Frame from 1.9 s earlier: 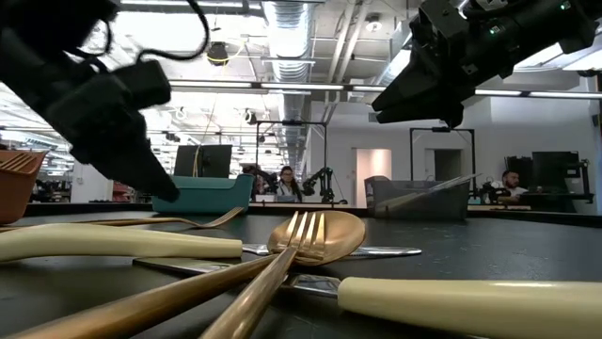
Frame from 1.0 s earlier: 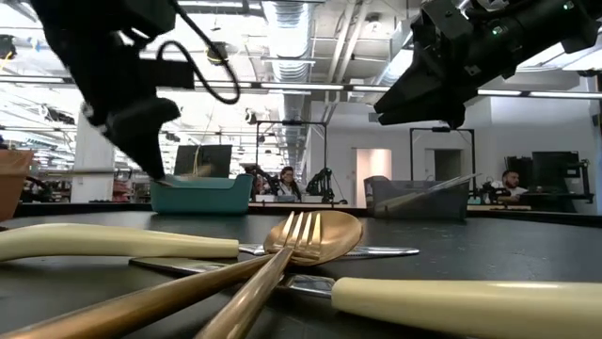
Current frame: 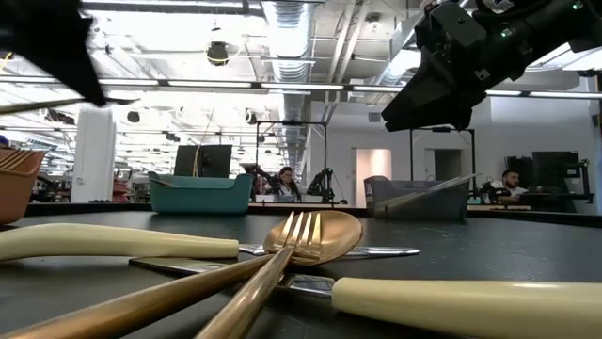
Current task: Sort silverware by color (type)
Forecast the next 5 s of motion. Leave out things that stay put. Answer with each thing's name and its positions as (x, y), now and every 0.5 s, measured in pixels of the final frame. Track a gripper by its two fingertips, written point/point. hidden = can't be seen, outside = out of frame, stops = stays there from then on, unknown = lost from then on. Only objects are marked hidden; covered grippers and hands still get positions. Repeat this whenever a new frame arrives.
gold fork: (55, 104) (44, 128) (33, 151) (28, 161) (28, 161) (27, 160) (26, 160) hidden hidden hidden hidden
orange plastic bin: (16, 186) (18, 187) (19, 187) (20, 187) (19, 187) (18, 187) (14, 181) (6, 166) stops
cream-handled knife: (182, 246) (182, 246) (182, 246) (182, 246) (182, 246) (182, 246) (182, 246) (182, 246) (182, 246) (170, 250) (147, 254)
gold spoon: (209, 281) (209, 281) (209, 281) (209, 281) (209, 281) (209, 281) (209, 281) (209, 281) (209, 281) (222, 280) (235, 279)
gold fork: (265, 280) (265, 280) (265, 280) (265, 280) (265, 280) (265, 280) (265, 280) (265, 280) (265, 280) (276, 279) (284, 279)
left gripper: (100, 106)/(104, 103) outside outside (128, 119)/(133, 114) (112, 138)/(116, 134) (84, 170)/(90, 167) (77, 189)/(82, 187) (99, 187)/(104, 185) (176, 177)/(183, 173) (170, 228)/(201, 228) (187, 239)/(215, 239)

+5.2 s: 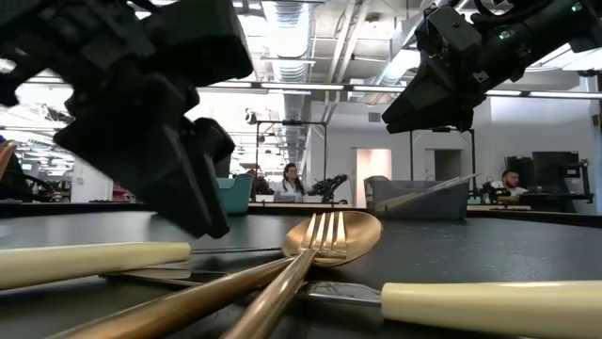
cream-handled knife: (136, 256) (136, 256) (135, 256) (134, 252) (132, 243) (146, 211) (212, 142) (278, 73) (293, 59) (304, 73) (341, 104)
cream-handled knife: (400, 303) (400, 303) (400, 303) (402, 301) (409, 295) (386, 267) (379, 266) (373, 265) stops
gold spoon: (240, 279) (240, 279) (240, 279) (234, 278) (218, 276) (174, 250) (171, 250) stops
gold fork: (287, 280) (287, 280) (287, 280) (286, 280) (283, 280) (205, 274) (202, 274) stops
left gripper: (198, 237)/(222, 237) (184, 213)/(204, 209) (170, 189)/(187, 182) (158, 197)/(175, 188) (149, 254)/(173, 245) (174, 222)/(185, 216) (228, 151)/(237, 145) (282, 79)/(288, 74) (293, 65)/(299, 60) (294, 71)/(299, 65) (288, 88)/(293, 83)
right gripper: (381, 117)/(387, 130) (387, 113)/(392, 127) (393, 109)/(397, 123) (397, 108)/(400, 123) (396, 111)/(400, 125) (398, 112)/(401, 126) (380, 80)/(384, 99) (363, 49)/(367, 72) (348, 34)/(353, 58) (349, 43)/(351, 56) (374, 73)/(377, 78)

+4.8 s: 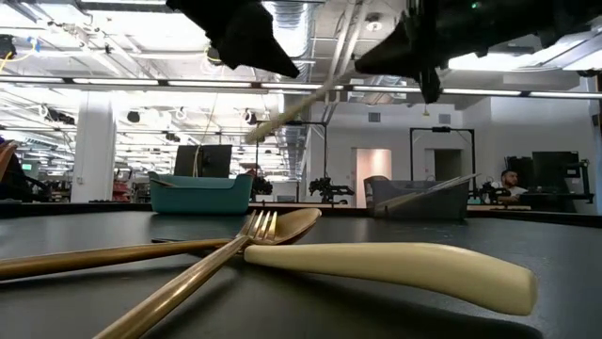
cream-handled knife: (318, 94) (376, 119) (435, 143) (420, 181) (420, 194) stops
cream-handled knife: (372, 265) (372, 265) (372, 265) (372, 265) (372, 265) (372, 265) (372, 265) (372, 265) (372, 264) (361, 261) (357, 260)
gold spoon: (167, 250) (167, 250) (167, 250) (167, 250) (167, 250) (167, 250) (167, 250) (167, 250) (167, 249) (175, 204) (207, 162)
left gripper: (294, 78)/(299, 73) (278, 104)/(284, 98) (262, 129)/(268, 123) (265, 130)/(270, 124) (261, 143)/(267, 137) (255, 132)/(262, 125) (262, 144)/(269, 137) (261, 137)/(269, 129) (234, 120)/(243, 114) (225, 123)/(232, 117) (238, 118)/(246, 111)
right gripper: (354, 64)/(356, 70) (405, 86)/(408, 91) (456, 108)/(461, 112) (444, 140)/(451, 145) (432, 140)/(445, 147) (414, 111)/(424, 123) (385, 116)/(389, 137) (331, 150)/(331, 184) (285, 222)/(287, 243) (284, 167)/(288, 177) (291, 125)/(296, 132)

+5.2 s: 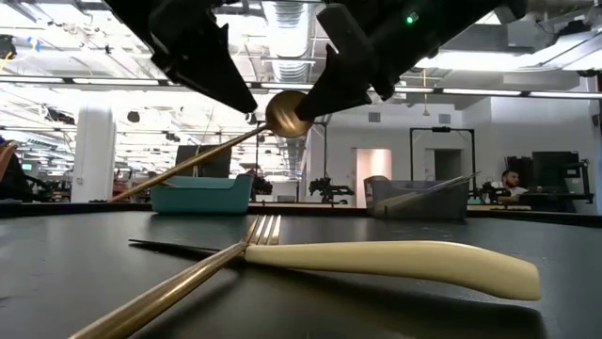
gold spoon: (226, 146) (232, 137) (238, 129) (240, 108) (231, 118) (223, 145) (214, 172) (207, 193) stops
left gripper: (248, 114)/(257, 106) (252, 122)/(259, 116) (255, 130)/(261, 125) (252, 115)/(256, 111) (239, 125)/(243, 121) (227, 152)/(234, 149) (218, 173)/(228, 171) (210, 168)/(223, 169) (197, 161)/(202, 158) (173, 181)/(178, 178) (171, 186)/(179, 185)
right gripper: (295, 111)/(301, 119) (299, 104)/(304, 111) (302, 97)/(306, 104) (314, 112)/(319, 117) (318, 117)/(322, 121) (319, 119)/(324, 124) (321, 123)/(325, 128) (320, 124)/(325, 130) (317, 130)/(322, 135) (314, 133)/(319, 139) (315, 135)/(319, 140)

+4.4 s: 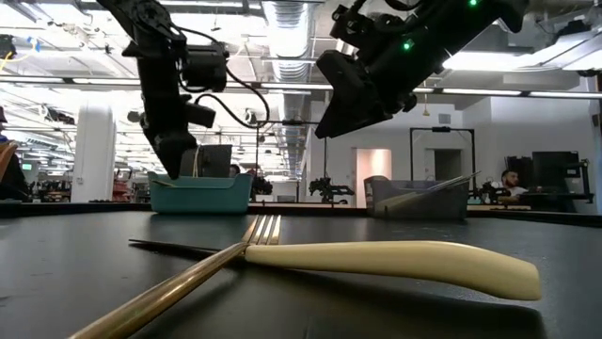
gold spoon: (207, 193) (207, 193) (207, 193) (206, 193) (214, 192) (216, 178) (226, 174) (236, 172) (245, 171) (229, 180) hidden
teal plastic bin: (200, 194) (200, 194) (200, 194) (199, 194) (209, 194) stops
gold spoon: (193, 192) (193, 192) (193, 192) (193, 192) (217, 180) (221, 165) (230, 161) (237, 157) (241, 154) (220, 168) (213, 186)
left gripper: (173, 180)/(178, 177) (172, 185)/(179, 184) (170, 190)/(180, 190) (173, 190)/(179, 190) (193, 172)/(197, 171) (192, 153)/(196, 151) (200, 146)/(204, 145) (207, 145)/(211, 144) (212, 153)/(216, 151) (195, 167)/(198, 165) (195, 176)/(203, 175)
right gripper: (314, 133)/(319, 138) (315, 135)/(319, 140) (315, 137)/(320, 141) (315, 137)/(320, 142) (316, 138)/(321, 143) (317, 141)/(322, 147) (322, 146)/(327, 151) (328, 150)/(333, 155) (334, 154)/(340, 160) (329, 151)/(334, 156) (329, 152)/(334, 157)

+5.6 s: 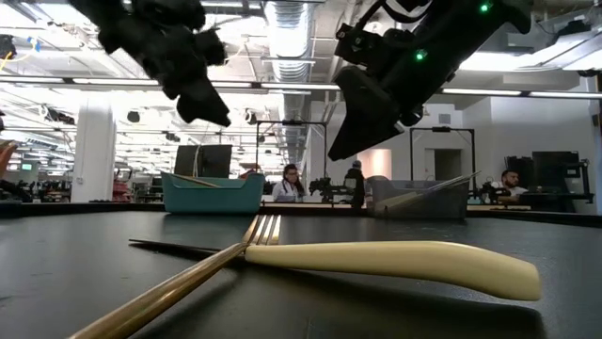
cream-handled knife: (357, 260) (357, 260) (357, 260) (353, 259) (341, 256) (339, 256) (334, 255) (331, 254) (322, 253) (299, 251) (310, 242)
gold fork: (190, 278) (190, 278) (190, 278) (187, 278) (182, 278) (183, 278) (183, 278) (188, 278) (183, 276) (196, 254) (251, 178)
left gripper: (187, 123)/(229, 125) (196, 117)/(229, 86) (219, 134)/(262, 131) (255, 105)/(264, 99) (262, 106)/(272, 98) (260, 109)/(269, 100) (259, 112)/(268, 97) (258, 115)/(267, 97) (254, 116)/(266, 105) (256, 113)/(268, 101) (278, 85)/(286, 66)
right gripper: (327, 155)/(333, 161) (326, 159)/(332, 167) (299, 179)/(306, 196) (254, 211)/(265, 232) (249, 198)/(261, 218) (248, 189)/(253, 211) (248, 199)/(255, 217) (249, 212)/(258, 228) (261, 218)/(269, 235) (274, 186)/(280, 195) (304, 103)/(310, 111)

